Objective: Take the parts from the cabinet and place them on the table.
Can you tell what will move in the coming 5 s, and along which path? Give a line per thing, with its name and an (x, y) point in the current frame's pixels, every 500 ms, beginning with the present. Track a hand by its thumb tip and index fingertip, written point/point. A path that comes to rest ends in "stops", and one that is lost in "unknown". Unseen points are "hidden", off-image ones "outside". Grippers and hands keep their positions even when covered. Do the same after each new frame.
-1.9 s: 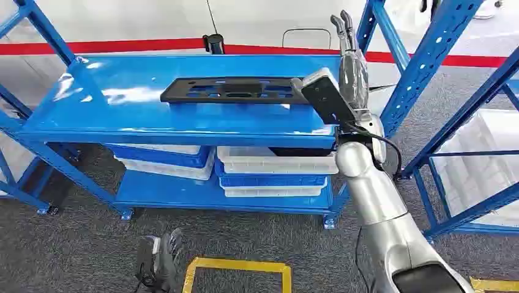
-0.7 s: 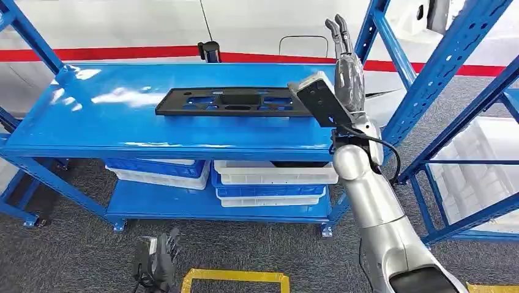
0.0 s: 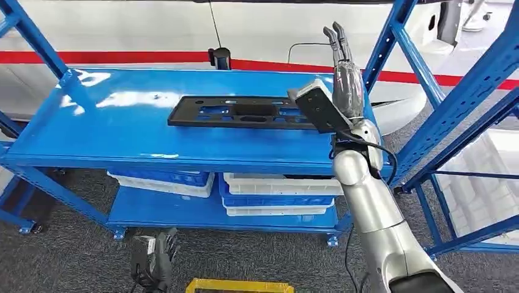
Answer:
black license plate holder: (252, 112) (248, 120) (250, 128) (252, 136) (263, 138) (260, 138) stops
right robot hand: (291, 93)/(326, 29) (294, 100)/(330, 39) (303, 109)/(341, 49) (312, 117)/(351, 58) (289, 128)/(318, 67) (242, 172)/(242, 108) (240, 173)/(240, 110) (238, 175)/(238, 112) (242, 162)/(245, 107) (243, 150)/(251, 101) (245, 145)/(256, 96)
left robot hand: (161, 235)/(174, 228) (164, 237)/(177, 229) (170, 236)/(183, 227) (176, 234)/(189, 226) outside outside outside outside outside outside outside

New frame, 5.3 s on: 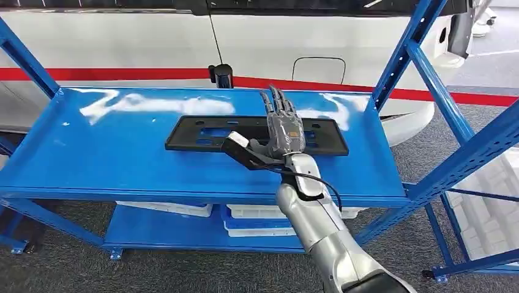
black license plate holder: (257, 135) (257, 135) (257, 135) (257, 135) (257, 135) (257, 135) (257, 135) (259, 133) (264, 131) (268, 128) (271, 73)
right robot hand: (252, 142)/(262, 93) (253, 133)/(268, 81) (244, 142)/(258, 83) (211, 172)/(208, 116) (200, 179)/(195, 123) (223, 171)/(219, 119) (243, 164)/(245, 118) (254, 158)/(259, 119) (265, 149)/(270, 120) (276, 141)/(282, 120) (293, 101)/(303, 78)

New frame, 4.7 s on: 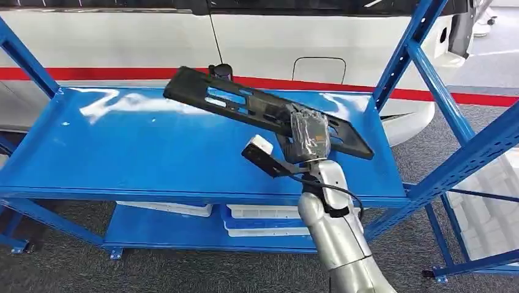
black license plate holder: (269, 112) (271, 61) (276, 58) (309, 46) (328, 43) (332, 46) (332, 45) (330, 42) (329, 40) (326, 44) (321, 52)
right robot hand: (280, 130)/(289, 107) (297, 92)/(307, 69) (304, 93)/(311, 72) (337, 95)/(348, 81) (351, 100)/(362, 87) (347, 110)/(359, 99) (343, 112)/(356, 101) (341, 105)/(354, 94) (339, 98)/(352, 88) (336, 101)/(348, 91) (333, 110)/(344, 101)

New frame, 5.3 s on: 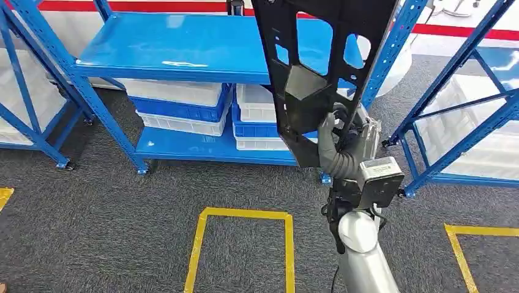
black license plate holder: (319, 57) (315, 65) (312, 73) (313, 80) (331, 85) (345, 84) (353, 76) (353, 75) (349, 76) (327, 81) (313, 78)
right robot hand: (331, 116)/(341, 107) (330, 121)/(340, 113) (329, 126)/(339, 119) (330, 131)/(341, 125) (343, 136)/(353, 129) (353, 136)/(362, 128) (358, 130)/(367, 122) (360, 128)/(368, 121) (357, 127)/(366, 121) (350, 130)/(358, 123) (347, 127)/(359, 119)
human hand: outside outside outside outside outside outside outside outside outside (32, 109)/(37, 118) (54, 116)/(59, 125)

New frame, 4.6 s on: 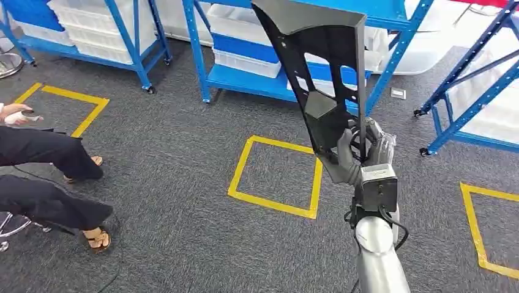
black license plate holder: (321, 82) (311, 77) (318, 69) (323, 62) (331, 61) (360, 70) (366, 73) (362, 72) (357, 70) (357, 59) (360, 42)
right robot hand: (348, 131)/(356, 124) (347, 125)/(359, 117) (352, 122)/(365, 107) (356, 118)/(370, 99) (365, 113)/(379, 97) (396, 118)/(410, 104) (403, 118)/(417, 107) (400, 115)/(414, 104) (398, 111)/(410, 101) (398, 100)/(411, 89) (401, 83)/(415, 71)
left robot hand: outside outside outside outside (171, 291)/(181, 285) (184, 288)/(195, 285) (180, 279)/(194, 280) (180, 278)/(194, 278) (180, 277)/(194, 276) (179, 279)/(191, 278) (177, 284)/(187, 283)
human hand: (32, 109)/(37, 118) (60, 117)/(65, 126) (99, 106)/(104, 113) (135, 94)/(140, 100) (162, 82)/(167, 89) (197, 76)/(201, 83) (221, 71)/(224, 79) (256, 72)/(258, 80) (291, 73)/(292, 81) (324, 80)/(323, 88) (355, 90)/(353, 97)

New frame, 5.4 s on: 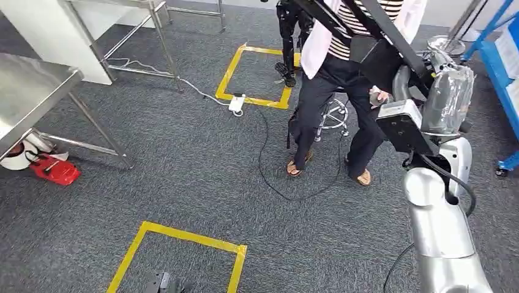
black license plate holder: (362, 28) (357, 19) (353, 11) (342, 8) (342, 9) (341, 11) (338, 13) (342, 13) (346, 13) (346, 11) (345, 7)
right robot hand: (404, 69)/(418, 57) (400, 56)/(412, 42) (396, 43)/(411, 29) (384, 37)/(401, 21) (384, 38)/(401, 23) (383, 39)/(399, 24) (380, 40)/(396, 26) (384, 41)/(399, 27) (388, 42)/(402, 28) (388, 41)/(403, 26) (388, 35)/(401, 20)
left robot hand: (175, 287)/(184, 287) (179, 284)/(191, 286) (180, 279)/(193, 281) (178, 283)/(191, 284) (178, 282)/(191, 283) (178, 281)/(189, 284) (177, 280)/(186, 285) (178, 281)/(187, 285) (179, 282)/(188, 283) stops
human hand: (379, 98)/(376, 105) outside outside (484, 149)/(489, 155) outside outside outside outside outside outside outside

